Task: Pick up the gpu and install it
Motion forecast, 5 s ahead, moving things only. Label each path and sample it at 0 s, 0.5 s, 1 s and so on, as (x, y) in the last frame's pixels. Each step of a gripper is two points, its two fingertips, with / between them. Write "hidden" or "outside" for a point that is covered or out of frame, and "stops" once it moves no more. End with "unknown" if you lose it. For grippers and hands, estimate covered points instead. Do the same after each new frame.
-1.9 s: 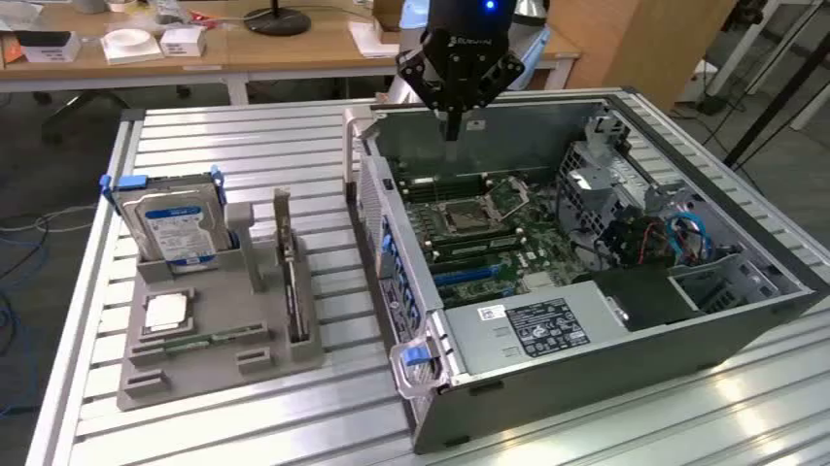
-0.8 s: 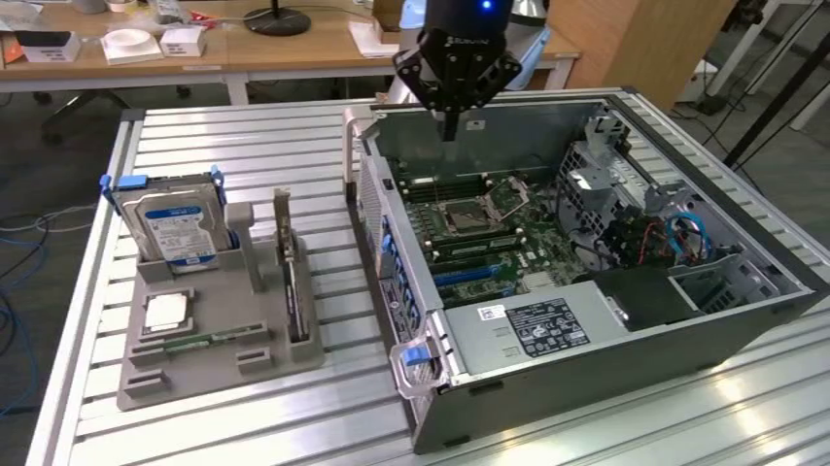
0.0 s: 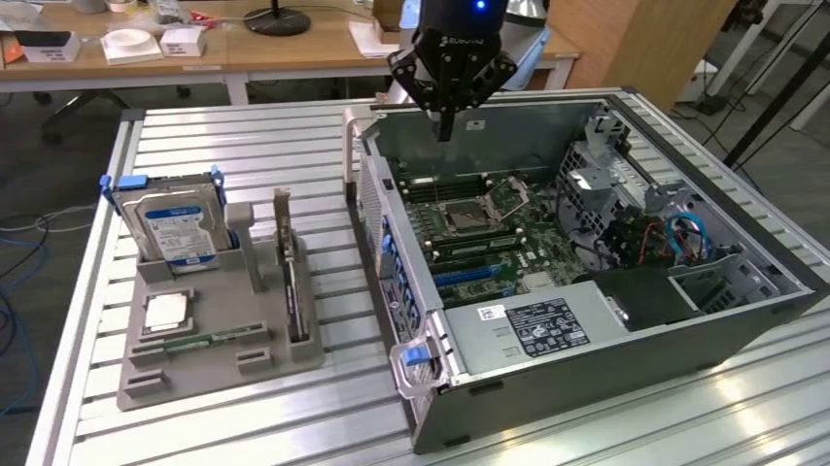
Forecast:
gripper: (440, 138)/(440, 138) (438, 138)/(437, 138) (435, 139)/(434, 139) (432, 139)/(431, 139) (429, 139)/(428, 139) (426, 139)/(425, 139) (423, 140)/(422, 140) (419, 140)/(419, 140) (416, 140)/(416, 140) (413, 141)/(412, 141) (409, 141)/(409, 141)

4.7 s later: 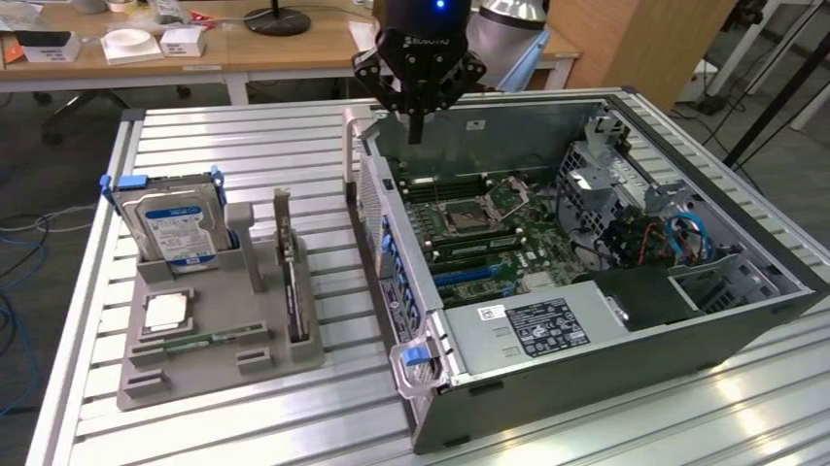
gripper: (411, 141)/(411, 141) (408, 141)/(408, 141) (404, 141)/(404, 141) (401, 142)/(400, 142) (397, 142)/(396, 142) (393, 142)/(392, 142) (389, 143)/(388, 143) (385, 143)/(385, 143) (381, 143)/(380, 143) (376, 144)/(375, 144) (371, 144)/(370, 144)

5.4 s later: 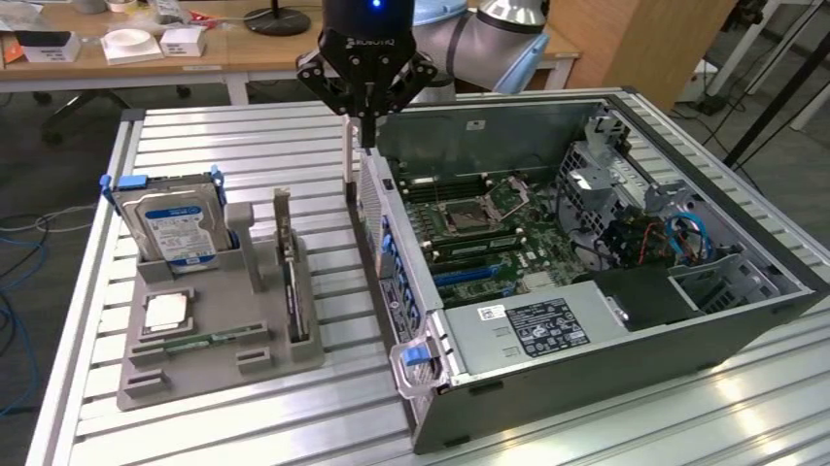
gripper: (366, 145)/(366, 145) (360, 145)/(360, 145) (354, 146)/(354, 146) (349, 146)/(348, 146) (343, 147)/(342, 147) (337, 147)/(336, 147) (331, 148)/(330, 148) (324, 148)/(324, 148) (318, 149)/(317, 149) (311, 150)/(311, 150) (305, 150)/(305, 150)

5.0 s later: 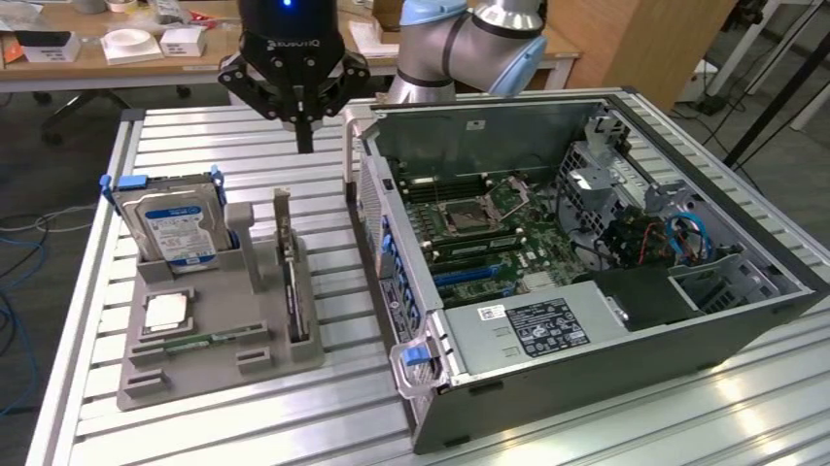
gripper: (305, 150)/(305, 150) (300, 151)/(299, 151) (294, 151)/(293, 151) (288, 152)/(287, 152) (282, 152)/(282, 152) (277, 153)/(276, 153) (271, 153)/(270, 153) (265, 154)/(264, 154) (259, 154)/(258, 154) (253, 155)/(252, 155) (247, 155)/(246, 155)

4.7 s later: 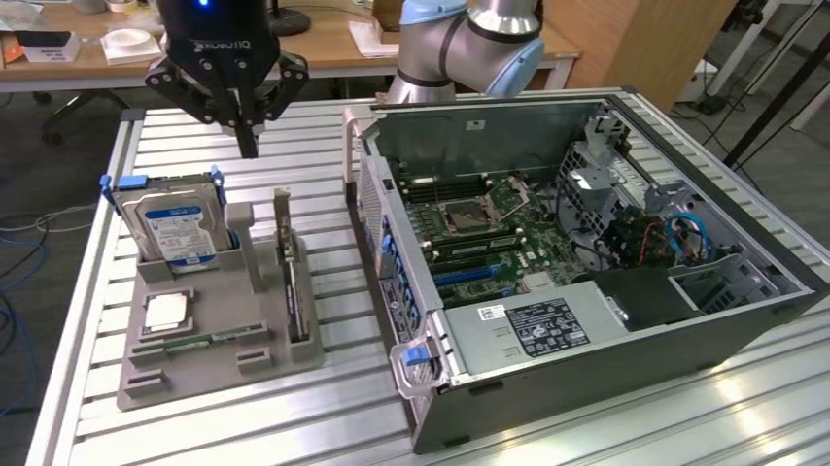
gripper: (250, 155)/(250, 155) (245, 156)/(244, 156) (239, 156)/(239, 156) (233, 157)/(232, 157) (227, 157)/(226, 157) (220, 158)/(220, 158) (215, 158)/(214, 159) (209, 159)/(208, 159) (203, 159)/(202, 159) (198, 160)/(197, 160) (192, 160)/(192, 160)

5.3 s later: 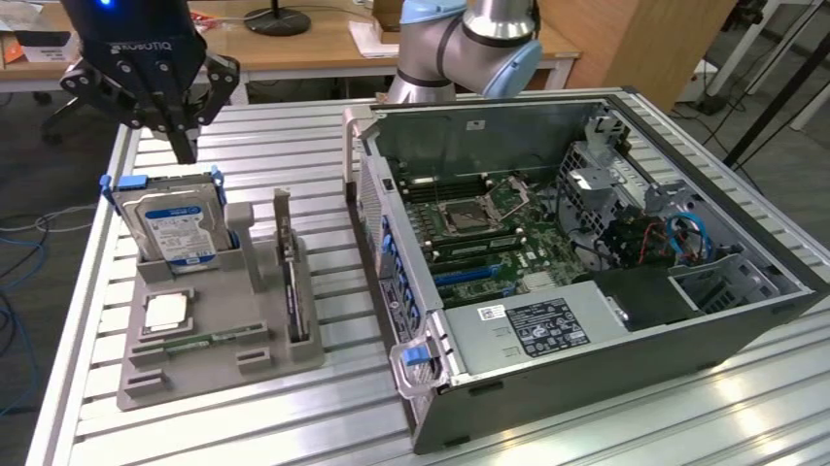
gripper: (189, 161)/(188, 161) (183, 161)/(183, 161) (178, 162)/(177, 162) (173, 162)/(172, 162) (167, 163)/(166, 163) (161, 163)/(161, 163) (156, 164)/(155, 164) (151, 164)/(150, 164) (145, 165)/(144, 165) (140, 165)/(139, 165) (134, 166)/(134, 166)

